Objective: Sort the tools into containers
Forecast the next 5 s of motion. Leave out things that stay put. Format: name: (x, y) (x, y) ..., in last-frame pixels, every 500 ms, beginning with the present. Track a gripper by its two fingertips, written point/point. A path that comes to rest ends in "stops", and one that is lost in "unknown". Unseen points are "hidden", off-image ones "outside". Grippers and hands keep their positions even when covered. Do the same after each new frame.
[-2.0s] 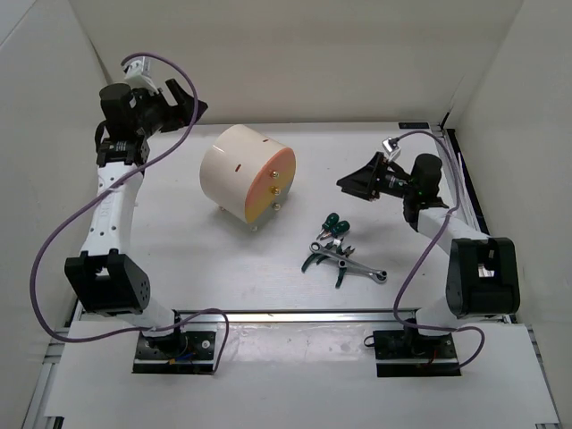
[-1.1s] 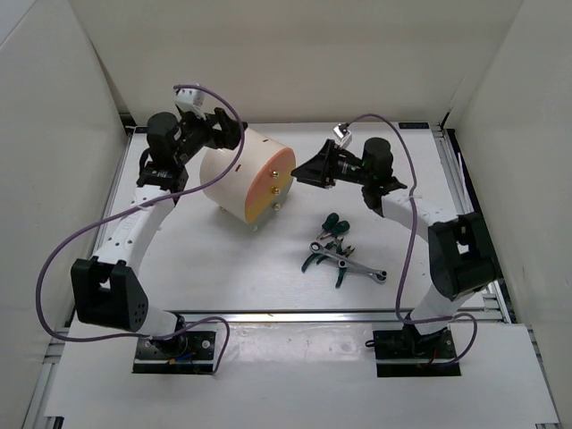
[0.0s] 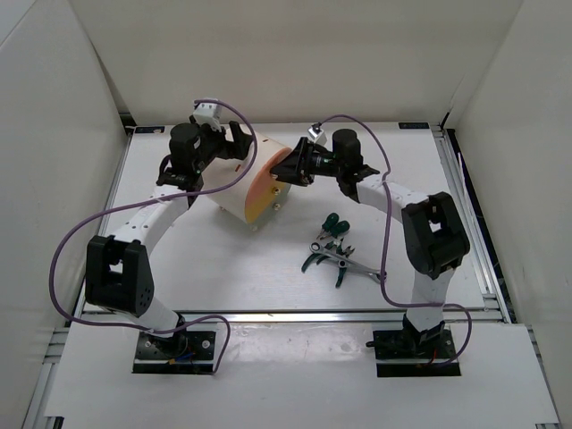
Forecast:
orange drawer: (259, 168) (259, 168) (268, 175) (277, 182) stops
green stubby screwdriver: (338, 230) (338, 230) (338, 230) (338, 230) (338, 230) (338, 230) (338, 230) (339, 225) (361, 195) (368, 157) (294, 161)
robot's right gripper: (270, 171)/(275, 177) (270, 173)/(272, 176) (282, 179)/(284, 182) (294, 186)/(295, 188) (303, 189)/(312, 198) (337, 210)/(349, 218) (338, 225)/(352, 236) (338, 223)/(345, 229) (367, 206)/(374, 213) (373, 146)/(379, 152) (291, 139)/(300, 140)

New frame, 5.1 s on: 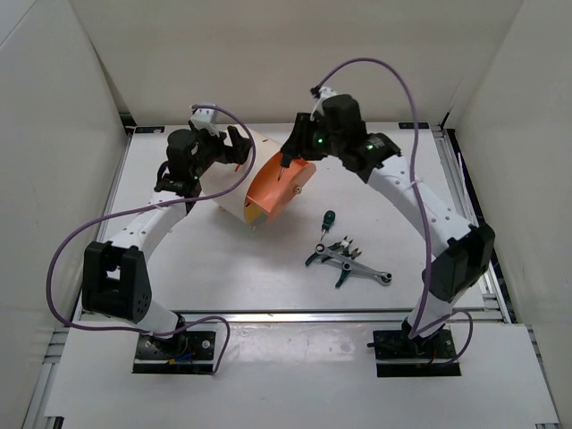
green stubby screwdriver: (285, 162) (280, 170) (275, 171) stops
green stubby screwdriver: (327, 223) (327, 223) (327, 223) (327, 223) (328, 223) (329, 227) (331, 236) (323, 238) (323, 237) (325, 235) (345, 207)
robot's right gripper: (284, 149)/(293, 149) (277, 159)/(287, 159) (275, 157)/(298, 158) (342, 165)/(367, 171) (327, 210)/(346, 214) (328, 215)/(331, 216) (338, 194)/(349, 198) (320, 229)/(335, 232) (318, 230)/(325, 232) (315, 234)/(323, 236) (343, 199)/(352, 202)

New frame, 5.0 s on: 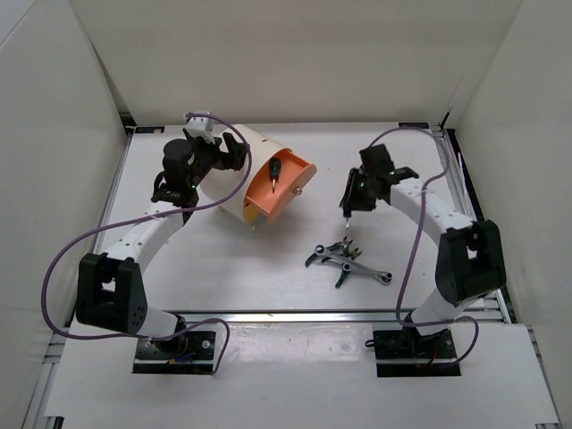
orange drawer: (278, 183) (278, 183) (278, 183) (278, 183) (278, 183) (277, 183) (270, 177) (258, 168) stops
green stubby screwdriver: (347, 211) (321, 160) (277, 170) (278, 174) (289, 180) (291, 181) (289, 179) hidden hidden hidden hidden
robot's left gripper: (222, 139)/(247, 144) (222, 139)/(247, 144) (222, 139)/(248, 144) (222, 139)/(248, 145) (222, 140)/(248, 145) (222, 140)/(248, 145) (226, 138)/(250, 142) (235, 140)/(258, 146) stops
robot's right gripper: (341, 206)/(350, 209) (314, 149)/(323, 151) (268, 160)/(277, 160) (269, 160)/(282, 162) (304, 126)/(304, 126) (309, 198)/(309, 198) (287, 187)/(287, 187) (272, 181)/(273, 181) (290, 188)/(298, 194) (281, 191)/(285, 198) (273, 184)/(275, 190)

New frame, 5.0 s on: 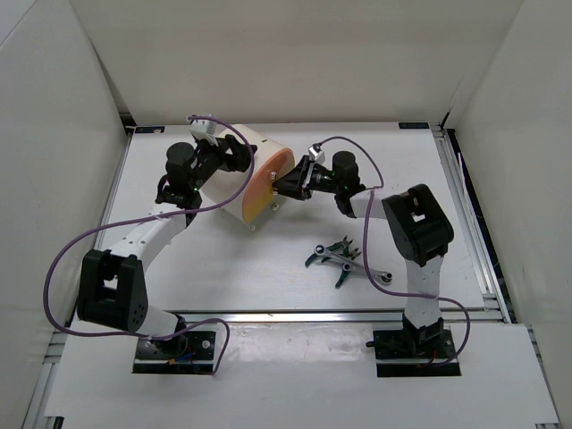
yellow drawer: (257, 184) (257, 184) (259, 185) (267, 190) (279, 198) stops
robot's right gripper: (273, 184)/(275, 190) (269, 191)/(270, 195) (270, 191)/(271, 194) (283, 198)/(284, 201) (295, 209)/(296, 212) (299, 209)/(302, 214) (332, 230)/(343, 235) (353, 256)/(368, 267) (359, 274)/(369, 289) (365, 270)/(374, 289) (366, 270)/(373, 286)

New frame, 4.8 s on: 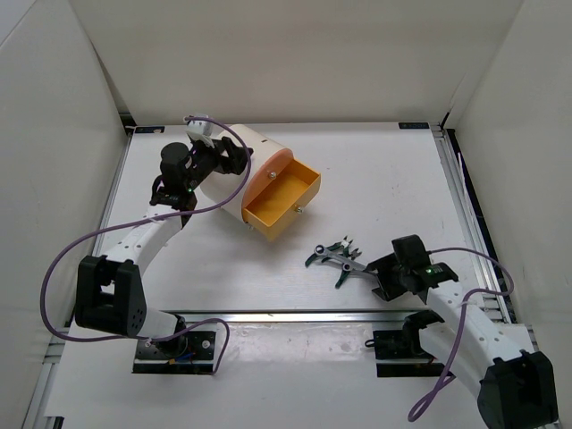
small silver wrench: (366, 273) (366, 273) (369, 276) (371, 268) (355, 219) (301, 187) (279, 193) (274, 201) stops
robot's right gripper: (366, 270)/(374, 288) (366, 271)/(369, 280) (368, 273)/(368, 273) (373, 273)/(373, 273) (359, 216)/(359, 216) (296, 183)/(296, 183) (276, 189)/(277, 190) (299, 165)/(316, 180) (357, 252)/(361, 279) (362, 257)/(361, 275) (369, 266)/(369, 266)

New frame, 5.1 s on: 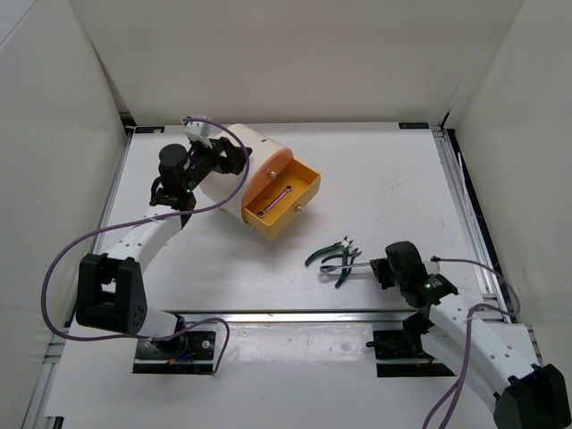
yellow drawer: (279, 198) (279, 198) (279, 198) (279, 198) (279, 198) (279, 196) (279, 196) (274, 193) (264, 186) (258, 183) (257, 183)
large silver wrench: (359, 265) (349, 214) (317, 187) (295, 182) (286, 186) (280, 192) (278, 195) (278, 195) hidden hidden hidden
robot's right gripper: (373, 262)/(373, 262) (361, 206)/(361, 206) (324, 174)/(324, 174) (301, 174)/(301, 174) (288, 176)/(288, 176) (271, 168)/(289, 187) (332, 146)/(332, 146) (317, 209)/(317, 209) (280, 199)/(280, 199) (282, 198)/(286, 201) (281, 208)/(285, 216)

